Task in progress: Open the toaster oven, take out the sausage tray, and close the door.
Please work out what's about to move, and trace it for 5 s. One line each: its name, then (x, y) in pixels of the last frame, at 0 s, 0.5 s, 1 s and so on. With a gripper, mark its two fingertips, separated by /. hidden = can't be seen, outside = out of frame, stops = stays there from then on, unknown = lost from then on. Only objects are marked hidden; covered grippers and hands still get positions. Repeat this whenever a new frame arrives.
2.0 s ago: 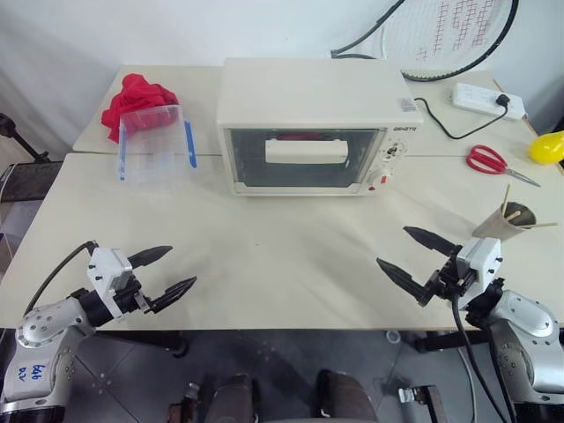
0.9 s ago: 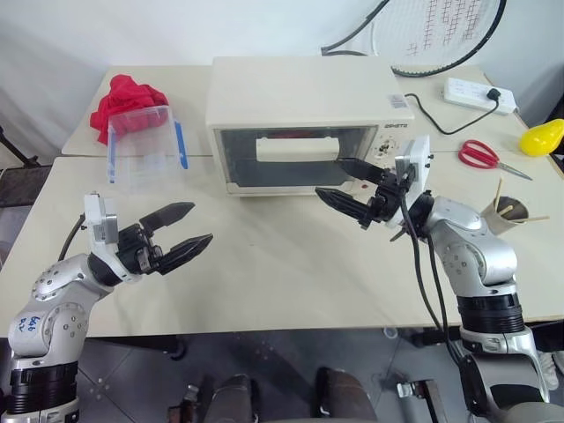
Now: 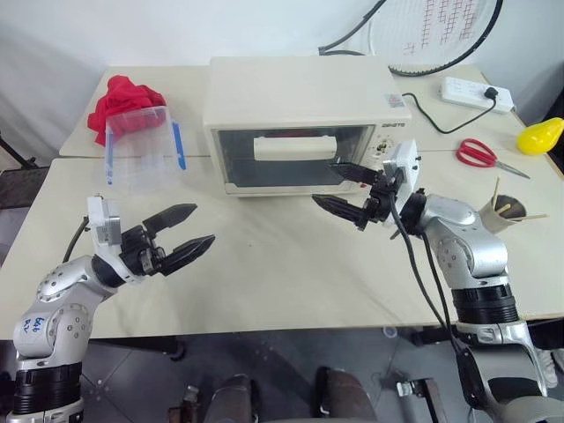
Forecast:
glass oven door with white handle: (292, 161) (291, 169) (291, 183) (292, 194) (296, 214) (293, 224) (282, 226) (279, 226) (279, 226) (277, 226) (273, 226)
ridged metal baking tray: (290, 139) (288, 139) (287, 139) (289, 139) (296, 139) (293, 139) (278, 141) (274, 142) (275, 142) (271, 143) (267, 144)
red sausage: (285, 137) (280, 137) (280, 137) (282, 137) (289, 137) (285, 137) (271, 138) (268, 139) (269, 138) (266, 141) (264, 144)
left gripper: (197, 205)/(215, 236) (191, 202)/(209, 230) (192, 173)/(204, 186) (228, 171)/(231, 175) (252, 202)/(254, 205) (255, 226)/(256, 228) (205, 215)/(231, 245) (200, 208)/(227, 237) (204, 198)/(231, 227) (211, 173)/(234, 199) (213, 147)/(233, 171)
right gripper: (329, 165)/(312, 197) (329, 171)/(310, 208) (330, 192)/(316, 237) (346, 210)/(332, 254) (381, 235)/(362, 273) (372, 174)/(342, 211) (298, 132)/(293, 146) (281, 136)/(282, 150) (277, 150)/(279, 156) (274, 154)/(275, 159) (271, 158)/(271, 162)

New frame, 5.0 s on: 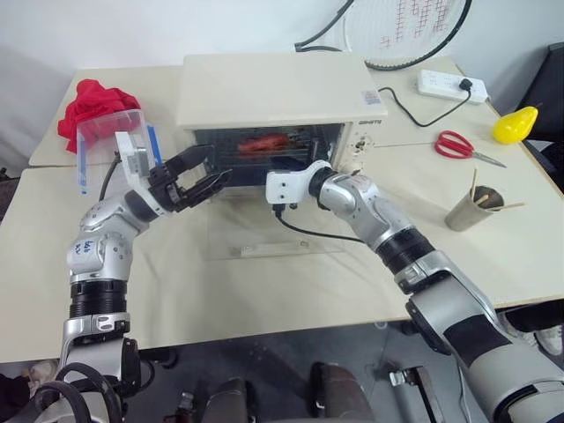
glass oven door with white handle: (273, 226) (274, 226) (283, 225) (289, 223) (290, 223) (289, 223) (287, 223) (286, 219) (288, 201) (290, 183) (294, 160)
ridged metal baking tray: (267, 144) (267, 179) (279, 197) (283, 206) (278, 210) (272, 210) (256, 229) (185, 253) (162, 245) (138, 237) (143, 235)
red sausage: (264, 144) (268, 183) (279, 200) (281, 210) (278, 214) (274, 215) (260, 232) (192, 255) (172, 245) (151, 236) (155, 233)
left gripper: (213, 147)/(233, 171) (214, 152)/(234, 175) (214, 157)/(235, 180) (221, 200)/(223, 208) (233, 204)/(230, 209) (237, 205)/(234, 211) (225, 228)/(223, 233) (154, 260)/(152, 266) (135, 257)/(135, 264) (116, 255)/(117, 262) (122, 253)/(124, 260)
right gripper: (271, 158)/(271, 162) (274, 203)/(277, 208) (285, 220)/(287, 226) (290, 230)/(292, 235) (289, 233)/(291, 240) (286, 233)/(289, 241) (302, 233)/(303, 251) (368, 228)/(360, 258) (364, 207)/(359, 227) (360, 186)/(358, 195) (365, 165)/(363, 172)

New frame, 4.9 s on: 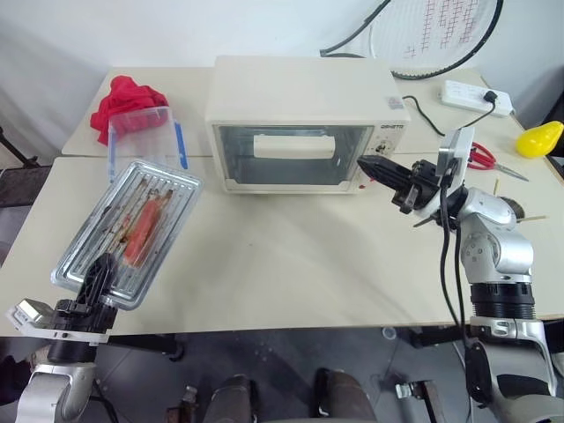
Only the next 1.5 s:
glass oven door with white handle: (293, 160) (300, 160) (306, 160) (313, 160)
ridged metal baking tray: (129, 234) (198, 240) (268, 247) (324, 251)
red sausage: (142, 231) (207, 242) (272, 253) (325, 259)
left gripper: (108, 254)/(111, 261) (175, 249)/(176, 255) (242, 245)/(240, 250) (297, 239)/(293, 242)
right gripper: (358, 159)/(358, 162) (392, 193)/(382, 210) (426, 227)/(406, 258) (452, 257)/(424, 299)

